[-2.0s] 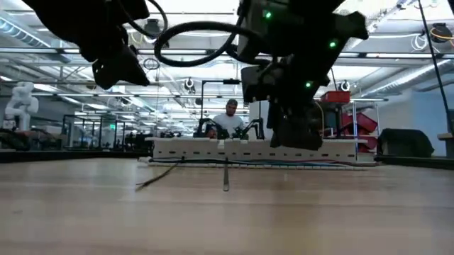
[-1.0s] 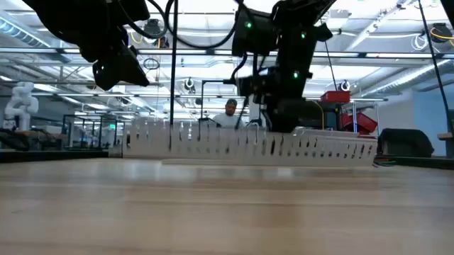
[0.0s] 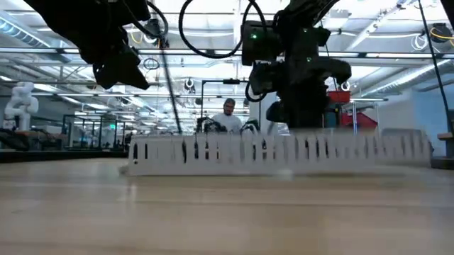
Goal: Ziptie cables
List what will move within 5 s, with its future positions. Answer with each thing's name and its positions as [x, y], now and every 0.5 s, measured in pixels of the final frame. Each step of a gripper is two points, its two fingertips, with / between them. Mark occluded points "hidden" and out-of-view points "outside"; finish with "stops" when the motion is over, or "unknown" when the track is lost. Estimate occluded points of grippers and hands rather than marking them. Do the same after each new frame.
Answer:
long black zip tie: [170, 88] [166, 81] [165, 79] [165, 79] [166, 79] [170, 78] [174, 78] [182, 78] [190, 85] [191, 102] [192, 114]
black zip tie: [273, 124] [275, 119] [281, 118] [286, 117] [288, 113] stops
left gripper: [145, 89]/[149, 86] [144, 92]/[148, 89] [150, 89]/[154, 86] [172, 69]/[175, 66] [190, 50]/[194, 47] [167, 65]/[175, 61] [154, 91]/[164, 86] [166, 119]/[175, 114] [187, 112]/[191, 106] [189, 85]/[196, 79] [187, 60]/[196, 54]
right gripper: [293, 144]/[309, 145] [291, 127]/[302, 131] [271, 79]/[276, 82] [267, 72]/[270, 73] [284, 93]/[287, 95] [311, 76]/[314, 79] [327, 63]/[330, 68] [324, 60]/[328, 64] [322, 65]/[325, 70] [318, 84]/[322, 88] [308, 106]/[312, 110]

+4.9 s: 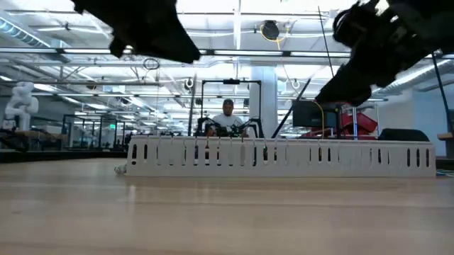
long black zip tie: [192, 115] [192, 113] [192, 118] [190, 119] [188, 120] [189, 120] [190, 123] [189, 130] [187, 128] [186, 126] [190, 126]
black zip tie: [290, 113] [289, 113] [285, 114] [273, 115] [255, 116] [249, 115] [252, 115] [252, 117] [251, 115] [246, 106] [251, 106]
left gripper: [192, 63]/[200, 57] [177, 64]/[186, 58] [175, 77]/[183, 72] [176, 77]/[184, 72] [176, 78]/[185, 72] [175, 78]/[183, 73] [175, 78]/[183, 73] [174, 77]/[182, 72] [172, 76]/[181, 70] [170, 76]/[178, 69] [172, 105]/[181, 100]
right gripper: [314, 99]/[319, 103] [286, 121]/[290, 126] [272, 124]/[276, 128] [261, 124]/[266, 128] [243, 127]/[247, 131] [234, 131]/[239, 134] [241, 139]/[247, 141] [247, 144]/[254, 146] [248, 138]/[254, 140] [241, 103]/[245, 106] [243, 77]/[247, 81]

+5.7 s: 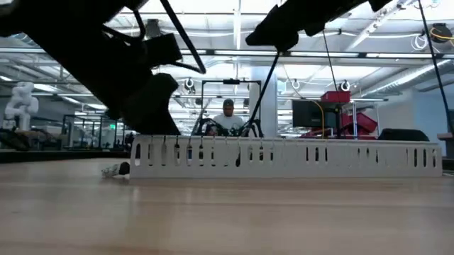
white slotted cable duct: [285, 158] [286, 158] [286, 158] [286, 158] [284, 158] [282, 158] [282, 158] [282, 158] [281, 158] [274, 158] [257, 157]
long black zip tie: [196, 126] [198, 126] [197, 126] [197, 126] [200, 114] [207, 112] [230, 106] [244, 103] [251, 103] [247, 115] hidden
multicolored cable bundle: [279, 167] [279, 168] [279, 168] [279, 168] [278, 168] [278, 168] [282, 164] [288, 163] [292, 163] [289, 165] [275, 165]
left gripper: [176, 146]/[185, 142] [179, 146]/[189, 142] [180, 146]/[189, 142] [180, 146]/[189, 142] [178, 146]/[188, 142] [178, 146]/[188, 142] [177, 146]/[187, 142] [176, 146]/[186, 142] [176, 146]/[186, 142] [172, 146]/[183, 142] [159, 149]/[171, 145]
right gripper: [245, 40]/[250, 45] [247, 48]/[251, 51] [218, 92]/[219, 103] [202, 106]/[203, 121] [196, 114]/[197, 122] [200, 121]/[203, 128] [227, 124]/[231, 128] [243, 125]/[247, 129] [252, 129]/[257, 132] [254, 138]/[261, 140] [267, 120]/[272, 123]

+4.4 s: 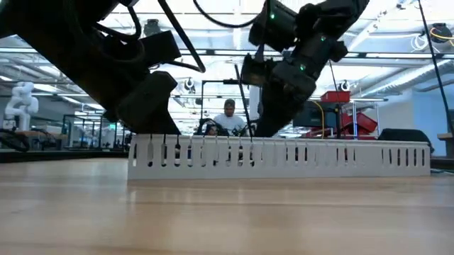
white slotted cable duct: [277, 158] [260, 157] [243, 157] [242, 157] [245, 157] [245, 157] [241, 157] [240, 157] [243, 157] [243, 157] [218, 157]
multicolored cable bundle: [292, 165] [278, 165] [264, 166] [264, 166] [268, 166] [268, 166] [270, 167] [273, 167] [275, 168] [275, 168] [255, 168]
left gripper: [175, 146]/[185, 142] [162, 149]/[173, 144] [148, 152]/[161, 147] [153, 127]/[163, 122] [162, 96]/[169, 91] [152, 79]/[161, 72] [140, 76]/[150, 68] [125, 65]/[133, 55] [101, 55]/[110, 42] [69, 68]/[79, 57] [66, 82]/[75, 73]
right gripper: [252, 142]/[259, 144] [264, 124]/[270, 126] [277, 106]/[281, 108] [291, 117]/[296, 119] [306, 135]/[311, 137] [340, 139]/[347, 141] [349, 148]/[357, 150] [366, 134]/[373, 136] [393, 124]/[400, 126] [405, 159]/[412, 161] [370, 143]/[376, 145]

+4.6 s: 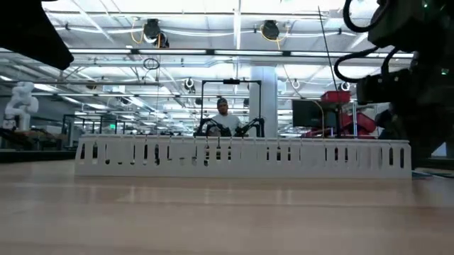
white slotted cable duct: [243, 157] [212, 157] [180, 157] [174, 157] stops
multicolored cable bundle: [275, 168] [250, 168] [225, 168] [220, 168] stops
left gripper: [63, 70]/[73, 60] [66, 85]/[76, 76] [70, 99]/[78, 92] [99, 119]/[105, 114] [118, 129]/[123, 125] [142, 134]/[147, 131] [168, 139]/[174, 136] [193, 144]/[201, 141] [201, 131]/[208, 128] [203, 119]/[211, 115] [205, 122]/[214, 121]
right gripper: [407, 166]/[414, 169] [360, 137]/[367, 139] [313, 107]/[319, 109] [291, 142]/[303, 143] [280, 155]/[294, 156] [276, 141]/[288, 142] [273, 123]/[282, 125] [271, 104]/[276, 107] [283, 126]/[299, 128] [295, 149]/[323, 150] [290, 139]/[319, 136]

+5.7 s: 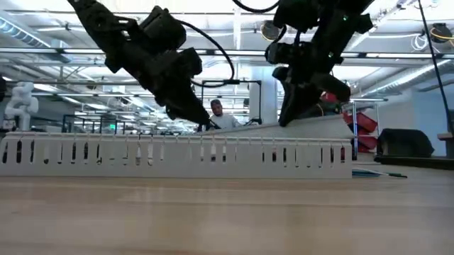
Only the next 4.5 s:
white duct cover strip: [252, 138] [252, 136] [252, 134] [259, 124] [276, 102] [287, 96] [293, 98] [299, 98] [309, 100] [305, 91]
left gripper: [207, 127]/[219, 129] [191, 126]/[220, 126] [175, 125]/[221, 122] [178, 112]/[228, 108] [209, 81]/[246, 79] [223, 71]/[256, 68] [226, 70]/[262, 66] [228, 67]/[267, 62] [230, 65]/[272, 58] [232, 62]/[271, 55]
right gripper: [282, 125]/[313, 118] [283, 103]/[304, 99] [285, 80]/[295, 81] [285, 68]/[293, 73] [283, 72]/[300, 82] [288, 83]/[300, 87] [291, 84]/[302, 85] [290, 74]/[308, 79] [289, 74]/[313, 75] [285, 98]/[319, 78]

